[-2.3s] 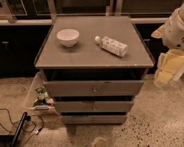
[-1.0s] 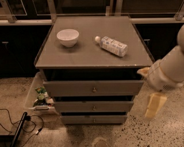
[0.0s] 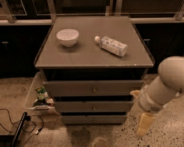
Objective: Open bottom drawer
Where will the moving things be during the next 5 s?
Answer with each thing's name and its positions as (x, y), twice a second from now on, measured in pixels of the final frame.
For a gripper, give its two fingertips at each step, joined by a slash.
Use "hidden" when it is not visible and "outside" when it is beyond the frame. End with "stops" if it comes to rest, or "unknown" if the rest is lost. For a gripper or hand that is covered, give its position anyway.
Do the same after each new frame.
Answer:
robot gripper: (130, 93)/(139, 137) (121, 106)/(129, 143) (117, 113)/(124, 146) (115, 116)/(122, 146) (112, 116)/(118, 145) (115, 115)/(118, 142) (116, 115)/(117, 142) (116, 115)/(116, 141) (114, 113)/(114, 137) (113, 112)/(113, 135) (113, 112)/(113, 135)

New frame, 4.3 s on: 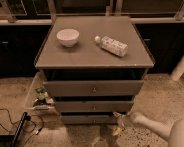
robot gripper: (113, 112)/(113, 135) (113, 112)/(113, 135) (112, 112)/(113, 135) (112, 113)/(113, 134) (112, 113)/(112, 133) (112, 113)/(111, 131) (111, 114)/(110, 126) (110, 114)/(109, 122) (110, 115)/(109, 123) (110, 116)/(109, 124) (110, 115)/(109, 125)

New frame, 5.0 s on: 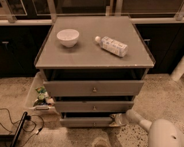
gray drawer with brass knob: (94, 120) (94, 121) (94, 121) (94, 122) (93, 122) (93, 122) (93, 123) (93, 124) (93, 126) stops
robot gripper: (110, 115)/(109, 125) (110, 118)/(109, 126) (110, 119)/(109, 127) (110, 119)/(109, 128) (110, 120)/(109, 128) (111, 117)/(111, 134) (112, 119)/(112, 134) (113, 124)/(112, 133) (113, 127)/(113, 135) (114, 127)/(113, 137) (114, 127)/(114, 140)

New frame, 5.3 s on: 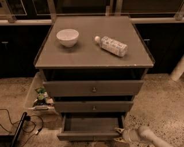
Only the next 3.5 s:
robot gripper: (115, 129)/(114, 139) (115, 131)/(114, 141) (115, 133)/(115, 141) (115, 134)/(115, 142) (116, 132)/(116, 143) (116, 130)/(118, 145) (117, 128)/(119, 146) (118, 126)/(121, 146)

